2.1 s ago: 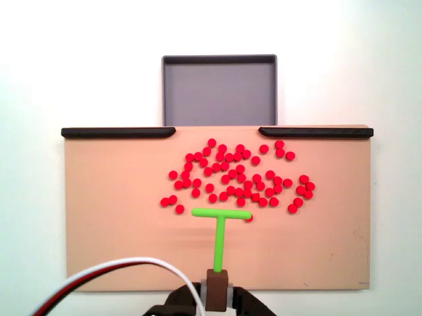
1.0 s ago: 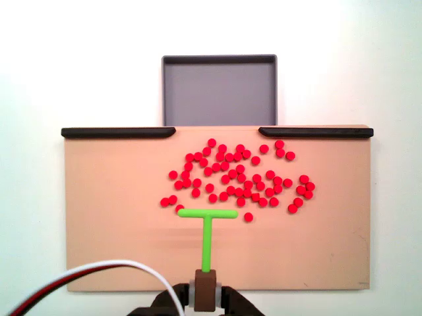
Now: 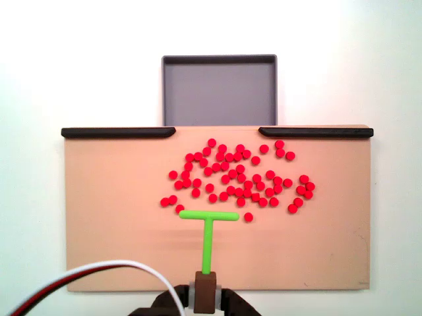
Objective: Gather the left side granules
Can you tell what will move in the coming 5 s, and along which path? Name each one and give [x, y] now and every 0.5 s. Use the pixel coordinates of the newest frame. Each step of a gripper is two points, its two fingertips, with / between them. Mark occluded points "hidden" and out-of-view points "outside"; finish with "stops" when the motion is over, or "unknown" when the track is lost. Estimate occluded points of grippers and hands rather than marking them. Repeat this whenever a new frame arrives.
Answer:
green T-shaped pusher with brown handle: [208, 258] [209, 258] [205, 260] [177, 272] [163, 281] [146, 276] [125, 253] [107, 233] [102, 224] [109, 220] [115, 215]
black robot gripper: [191, 286]/[219, 288] [191, 285]/[218, 290] [177, 285]/[203, 298] [139, 289]/[160, 310] [123, 289]/[137, 313] [106, 277]/[115, 304] [87, 249]/[93, 276] [70, 225]/[74, 252] [66, 217]/[70, 243] [74, 213]/[77, 237] [81, 207]/[84, 231]

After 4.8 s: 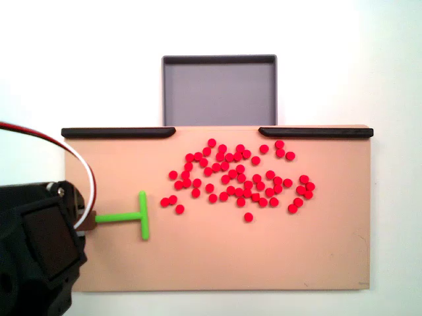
green T-shaped pusher with brown handle: [113, 217] [117, 213] [120, 212] [121, 210] [123, 208] [130, 206] [137, 203] [145, 200] [155, 198] [164, 195] [169, 194]
red granule: [165, 202] [165, 202] [165, 202] [165, 202] [165, 202] [167, 202] [174, 202] [181, 202] [190, 201] [198, 201] [201, 201]
red granule: [173, 199] [173, 199] [173, 199] [173, 199] [173, 199] [175, 199] [181, 197] [186, 195] [191, 193] [197, 193] [201, 193]
red granule: [179, 209] [179, 209] [179, 209] [179, 209] [179, 209] [179, 209] [181, 209] [183, 210] [191, 210] [198, 209] [202, 209]
red granule: [173, 175] [173, 175] [173, 175] [173, 175] [173, 175] [173, 175] [175, 174] [178, 172] [179, 170] stops
red granule: [179, 185] [179, 185] [179, 185] [179, 185] [179, 185] [179, 185] [180, 185] [182, 184] [189, 184] [196, 184] [200, 184]
red granule: [187, 183] [187, 183] [187, 183] [187, 183] [187, 183] [187, 183] [188, 183] [190, 182] [196, 180] [200, 177] [201, 177]
red granule: [196, 183] [196, 183] [196, 183] [196, 183] [196, 183] [196, 183] [197, 183] [199, 183] [204, 181] [208, 180] [209, 180]
red granule: [196, 193] [196, 193] [196, 193] [196, 193] [196, 193] [196, 193] [196, 193] [196, 192] [199, 191] [205, 190] [208, 190]
red granule: [185, 175] [185, 175] [185, 175] [185, 175] [185, 175] [185, 175] [185, 175] [185, 175] [190, 174] [195, 171] [199, 169]
black robot gripper: [79, 210]/[82, 234] [84, 206]/[86, 228] [88, 204]/[90, 226] [89, 202]/[91, 224] [92, 200]/[94, 222] [98, 197]/[100, 219] [107, 194]/[108, 217] [116, 191]/[118, 214] [128, 188]/[130, 211] [138, 186]/[140, 208] [143, 185]/[145, 207]

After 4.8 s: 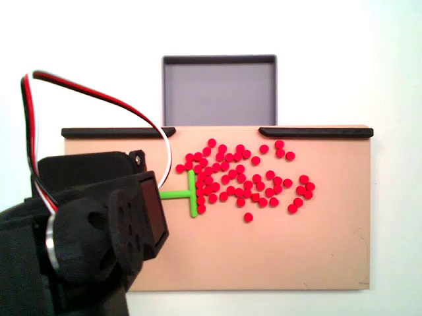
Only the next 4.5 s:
green T-shaped pusher with brown handle: [167, 194] [171, 194] [152, 207] [134, 221] [131, 242] [184, 284] [203, 289] [211, 285] [217, 273] [217, 273]
black robot gripper: [142, 185]/[144, 207] [145, 184]/[147, 207] [121, 201]/[125, 225] [97, 217]/[103, 243] [92, 246]/[103, 269] [156, 313]/[183, 315] [189, 315]/[217, 315] [193, 313]/[221, 314] [201, 302]/[229, 304] [202, 302]/[231, 303]

